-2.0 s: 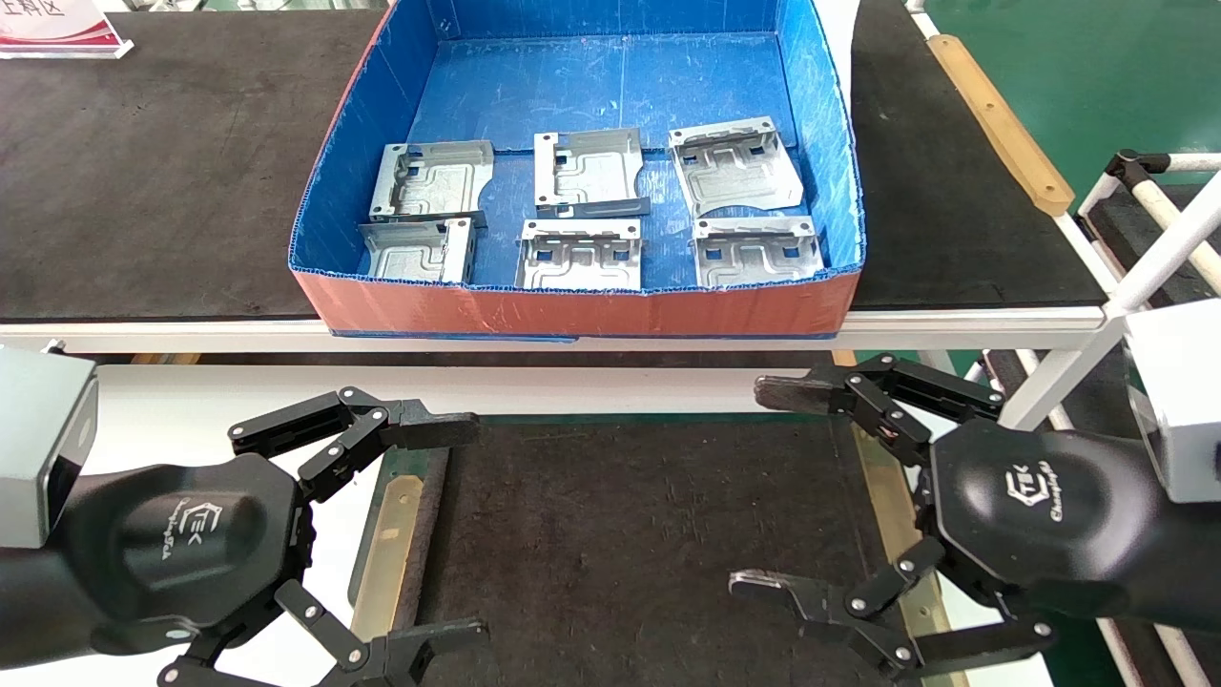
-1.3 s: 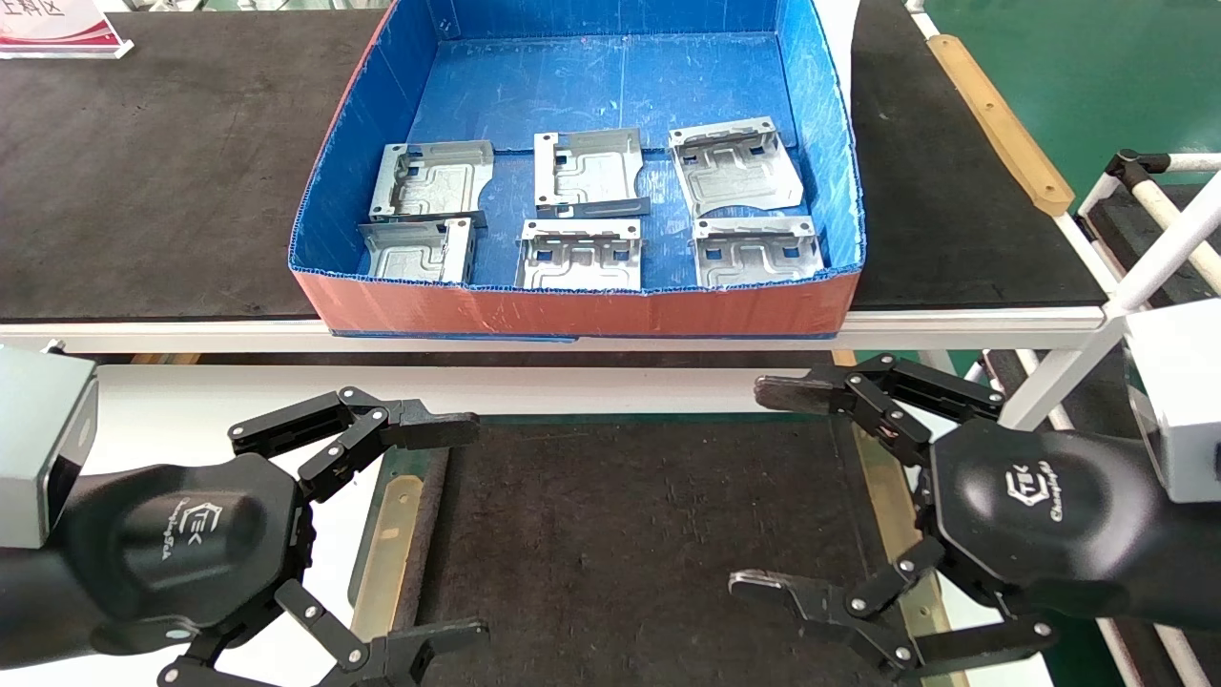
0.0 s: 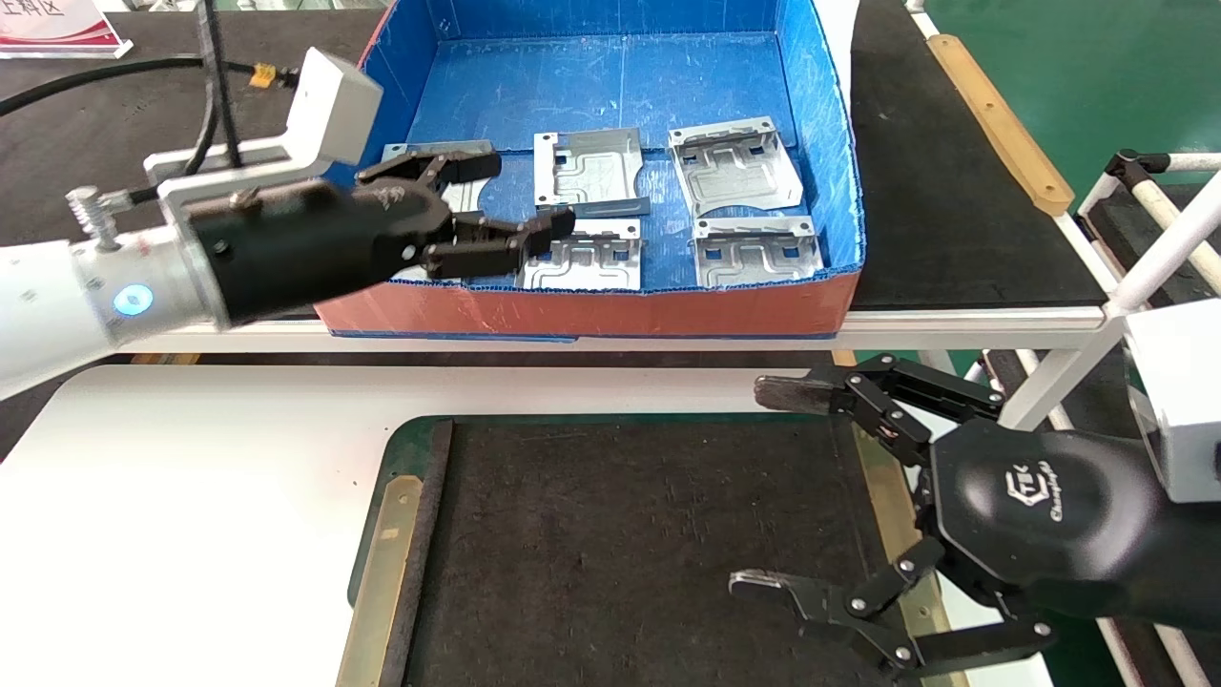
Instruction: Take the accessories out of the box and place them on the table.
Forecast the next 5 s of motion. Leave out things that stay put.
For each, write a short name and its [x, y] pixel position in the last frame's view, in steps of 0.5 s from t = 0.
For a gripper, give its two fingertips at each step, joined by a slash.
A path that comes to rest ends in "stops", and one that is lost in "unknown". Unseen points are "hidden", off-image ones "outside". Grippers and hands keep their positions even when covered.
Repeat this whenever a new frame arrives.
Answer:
silver metal bracket: [589, 172] [589, 172] [589, 172] [589, 172] [589, 172] [589, 172] [581, 174] [582, 161] [595, 115] [597, 116] [590, 211]
robot's left gripper: [549, 216]/[493, 164] [554, 146]/[491, 112] [567, 147]/[504, 120] [563, 149]/[499, 124] [563, 147]/[500, 123] [560, 145]/[508, 126] [551, 140]/[524, 130] [546, 124]/[534, 119] [559, 51]/[547, 45] [578, 35]/[567, 23] [581, 101]/[573, 84]
robot's right gripper: [790, 555]/[798, 412] [790, 555]/[798, 412] [790, 555]/[798, 412] [790, 555]/[798, 411] [789, 554]/[798, 412] [781, 542]/[790, 419] [767, 509]/[773, 441] [763, 483]/[765, 463] [763, 477]/[764, 469] [763, 489]/[766, 457] [772, 523]/[779, 431]

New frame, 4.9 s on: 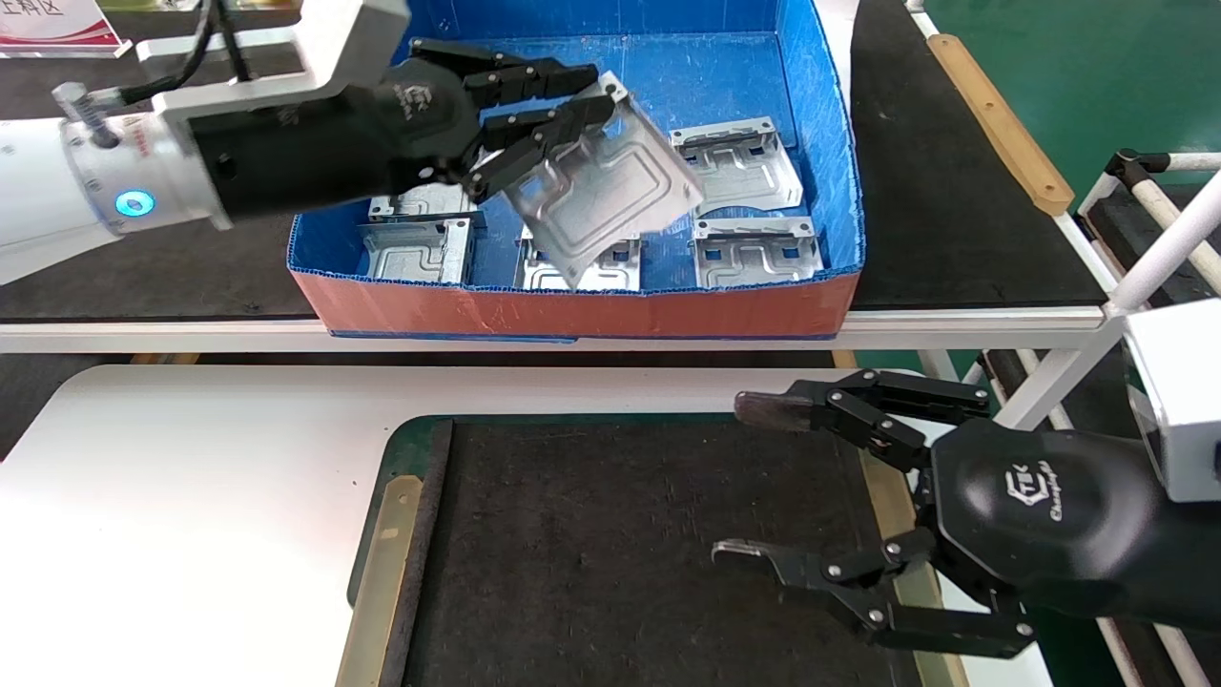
silver metal bracket: [595, 183] [570, 324] [597, 552] [710, 607] [756, 575] [780, 531] [788, 517] [795, 530] [802, 543] [800, 554] [792, 567]
robot's left gripper: [583, 85]/[575, 69] [577, 221]/[572, 201] [624, 429]/[623, 408] [720, 516]/[720, 498] [772, 512]/[771, 497] [776, 474]/[774, 461] [794, 462]/[791, 449] [804, 470]/[804, 466] [808, 483]/[808, 479] [813, 489]/[814, 482] [810, 498]/[812, 470]
robot's right gripper: [769, 515]/[775, 437] [783, 545]/[792, 417] [790, 554]/[798, 411] stops

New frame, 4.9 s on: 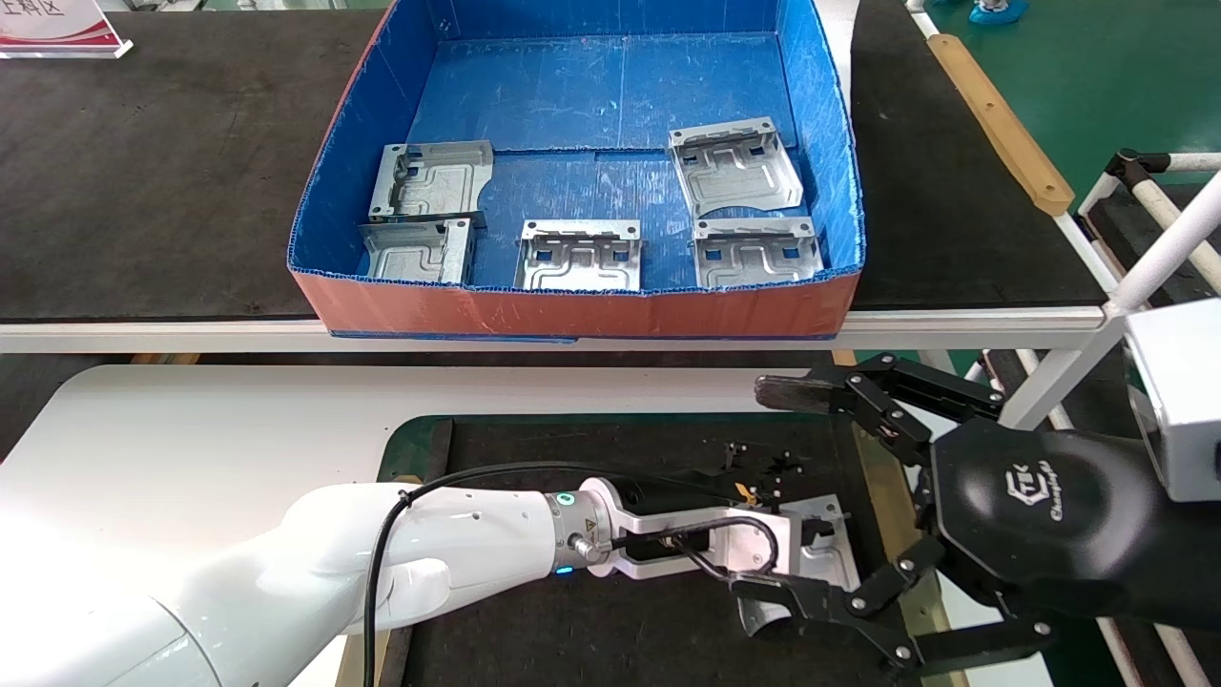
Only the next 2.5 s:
silver metal bracket: [794, 565] [784, 582] [781, 597] stops
robot's left gripper: [811, 496]/[812, 472] [805, 513]/[808, 456] [799, 519]/[795, 438] [771, 492]/[744, 398] [695, 466]/[659, 362] [607, 479]/[576, 361]

